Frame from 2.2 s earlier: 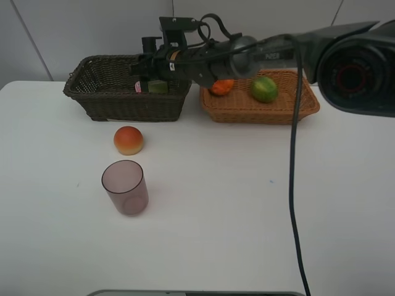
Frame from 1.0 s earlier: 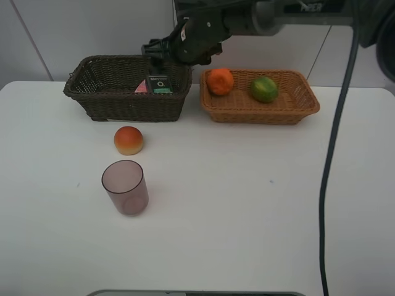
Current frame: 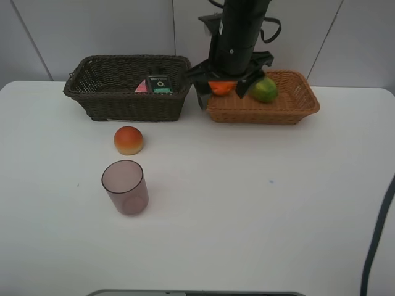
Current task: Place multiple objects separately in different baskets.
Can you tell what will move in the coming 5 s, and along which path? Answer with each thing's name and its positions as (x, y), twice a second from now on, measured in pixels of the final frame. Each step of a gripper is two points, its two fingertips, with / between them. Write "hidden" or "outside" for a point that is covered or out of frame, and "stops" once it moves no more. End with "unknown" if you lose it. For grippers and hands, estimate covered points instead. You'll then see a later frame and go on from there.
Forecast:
translucent purple cup: (125, 187) (125, 187) (125, 187) (125, 187) (125, 187) (125, 187) (124, 191) (125, 191) (126, 191) (129, 183) (135, 144)
right gripper: (204, 109)/(241, 97) (165, 138)/(202, 118) (131, 165)/(171, 141) (115, 183)/(153, 157) (112, 188)/(150, 162) (119, 192)/(155, 170) (121, 196)/(156, 176) (128, 193)/(150, 182) (133, 191)/(146, 184) (133, 182)/(145, 175) (139, 140)/(150, 135)

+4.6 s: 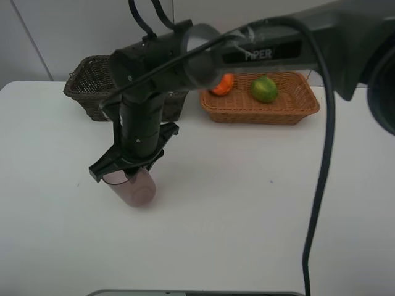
translucent purple cup: (129, 182) (136, 139) (144, 86) (148, 42) (129, 40) (128, 64) (117, 81) (108, 89) (116, 89) stops
right gripper: (133, 181)/(144, 174) (140, 135)/(151, 129) (149, 82)/(160, 78) (153, 39)/(163, 37) (134, 45)/(143, 45) (134, 68)/(142, 68) (131, 75)/(149, 76) (155, 82)/(186, 79) (209, 94)/(244, 85) outside outside

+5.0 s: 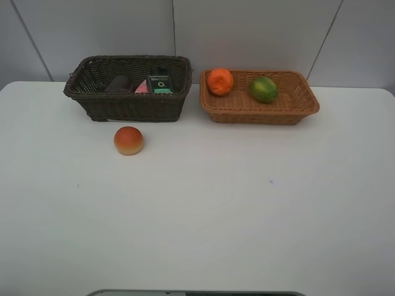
left gripper: outside outside outside outside outside outside outside outside outside (27, 123)/(74, 129) (63, 123)/(105, 129)

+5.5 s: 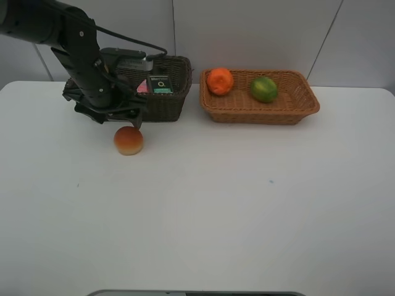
round golden bun: (128, 141) (128, 141) (129, 141) (130, 141) (130, 142) (130, 142) (158, 124) (188, 104) (216, 86) (233, 80) (236, 88)
left gripper: (101, 123)/(138, 129) (106, 128)/(142, 133) (110, 132)/(146, 137) (113, 136)/(150, 142) (116, 140)/(145, 145) (116, 141)/(145, 146) (145, 121)/(175, 127) (174, 100)/(206, 108) (202, 82)/(234, 91) (221, 75)/(247, 87) (224, 85)/(248, 97)

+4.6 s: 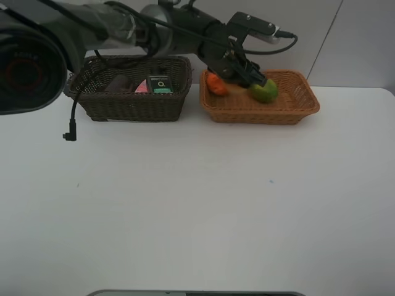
round golden bun: (235, 79) (236, 89) (239, 90) (241, 91) stops
left gripper: (223, 74)/(248, 86) (222, 86)/(247, 97) (184, 73)/(215, 81) (145, 60)/(184, 66) (66, 58)/(116, 63) outside outside outside outside outside outside

